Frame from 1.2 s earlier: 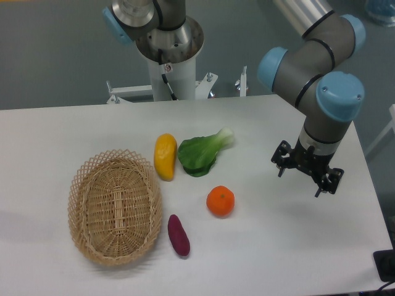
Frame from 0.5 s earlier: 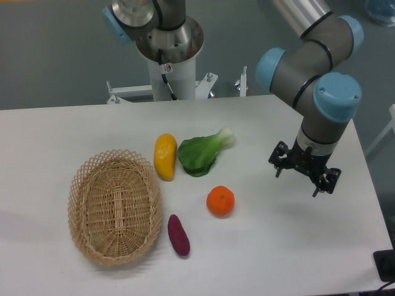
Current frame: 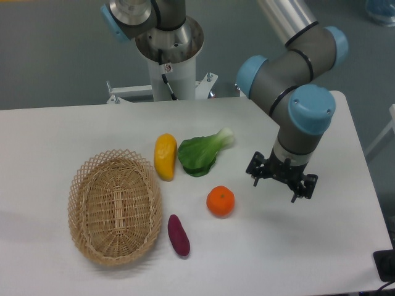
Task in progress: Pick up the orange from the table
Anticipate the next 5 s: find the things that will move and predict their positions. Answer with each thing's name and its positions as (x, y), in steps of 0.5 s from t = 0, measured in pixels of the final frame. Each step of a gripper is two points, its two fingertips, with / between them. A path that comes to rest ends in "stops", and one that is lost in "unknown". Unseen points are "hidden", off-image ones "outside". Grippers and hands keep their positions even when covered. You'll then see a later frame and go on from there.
orange: (220, 201) (220, 201) (220, 201) (220, 201) (220, 201) (226, 203) (240, 207) (254, 205) (265, 203) (267, 203) (269, 202)
gripper: (291, 198)/(257, 183) (267, 209)/(233, 195) (244, 211)/(212, 197) (237, 206)/(207, 191) (232, 208)/(203, 193) (232, 209)/(212, 199) (252, 213)/(230, 204) (271, 209)/(248, 200) (282, 211)/(259, 200) stops

